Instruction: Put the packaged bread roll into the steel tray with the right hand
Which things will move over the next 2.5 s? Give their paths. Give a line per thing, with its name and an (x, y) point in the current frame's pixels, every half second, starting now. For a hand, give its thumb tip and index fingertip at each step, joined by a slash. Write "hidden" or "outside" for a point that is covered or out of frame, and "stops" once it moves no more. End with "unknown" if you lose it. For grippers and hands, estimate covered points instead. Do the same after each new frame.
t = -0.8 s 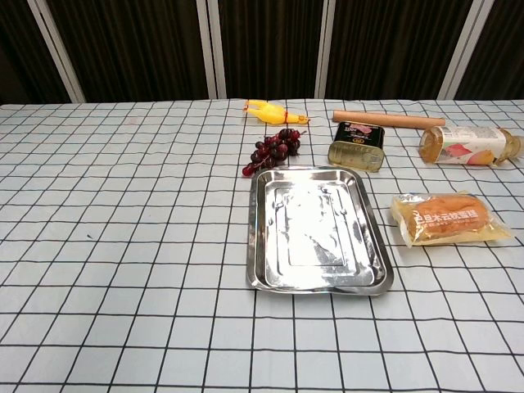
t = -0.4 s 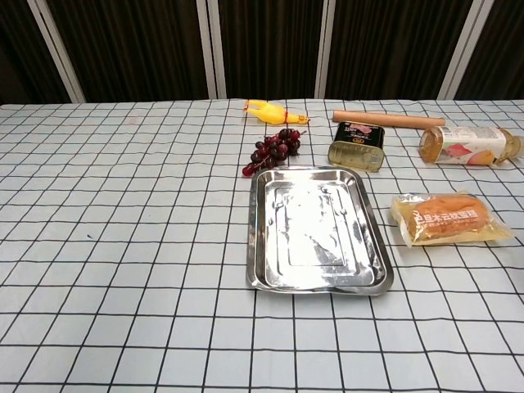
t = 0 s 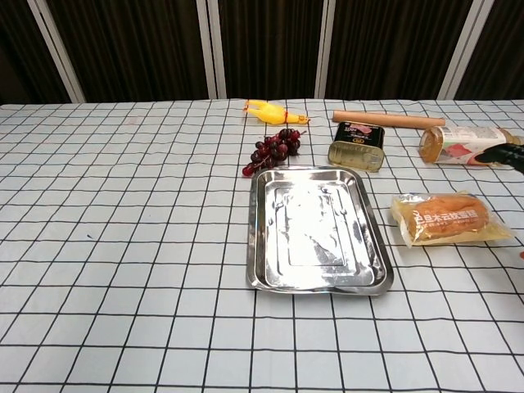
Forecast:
packaged bread roll: (448, 219) (448, 219) (446, 219) (407, 192) (345, 187) (323, 205)
right hand: (520, 255)/(476, 158) (469, 244)/(432, 167) (441, 233)/(418, 183) (399, 204)/(381, 163) (340, 197)/(319, 156) (340, 215)/(309, 149)

